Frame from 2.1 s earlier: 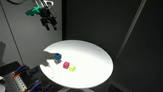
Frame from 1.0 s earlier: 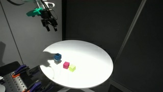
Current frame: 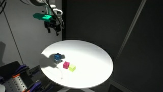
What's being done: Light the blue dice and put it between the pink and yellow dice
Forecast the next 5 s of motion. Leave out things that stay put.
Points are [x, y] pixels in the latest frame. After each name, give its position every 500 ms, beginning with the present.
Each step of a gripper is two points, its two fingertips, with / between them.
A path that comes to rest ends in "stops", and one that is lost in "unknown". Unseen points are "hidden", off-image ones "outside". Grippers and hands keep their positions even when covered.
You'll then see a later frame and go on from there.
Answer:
gripper: [57, 36]/[50, 33] [58, 39]/[51, 36] [60, 43]/[53, 40] [61, 46]/[55, 42] [61, 48]/[56, 44] [62, 50]/[57, 46] [63, 51]/[58, 47] [63, 51]/[58, 47] [62, 51]/[58, 47] [61, 52]/[57, 48] [61, 54]/[56, 50]

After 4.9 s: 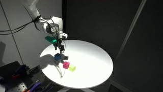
blue cube: [58, 57] [58, 57] [58, 57] [58, 57] [58, 57] [58, 57] [58, 57] [58, 57] [58, 56] [59, 56] [61, 55]
gripper: [61, 53]/[56, 50] [61, 55]/[56, 51] [61, 56]/[56, 52] [60, 57]/[55, 53] [60, 58]/[55, 55] [60, 59]/[55, 56] [59, 59]/[56, 57] [58, 58]/[55, 56] [59, 57]/[56, 55] [60, 56]/[57, 54] [62, 55]/[58, 54]

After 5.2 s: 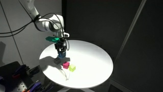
blue cube: [62, 54] [64, 56] [67, 58] [69, 59] [71, 58] [71, 58] [71, 59] [71, 60] [70, 61] [69, 62] [69, 63]
gripper: [63, 55]/[59, 54] [65, 57]/[61, 55] [67, 59]/[64, 57] [69, 60]/[66, 57] [72, 59]/[69, 56] [72, 59]/[69, 57] [72, 60]/[68, 58] [71, 60]/[68, 58] [70, 62]/[67, 60] [70, 63]/[66, 61] [70, 62]/[65, 59]

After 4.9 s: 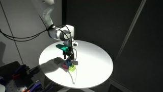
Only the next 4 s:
gripper: [71, 63]/[65, 59] [70, 61]/[64, 58] [68, 56]/[63, 53] [65, 51]/[59, 48] [60, 49]/[55, 46] [57, 48]/[51, 45] [54, 46]/[49, 43] [53, 44]/[47, 41] [51, 43]/[46, 40]

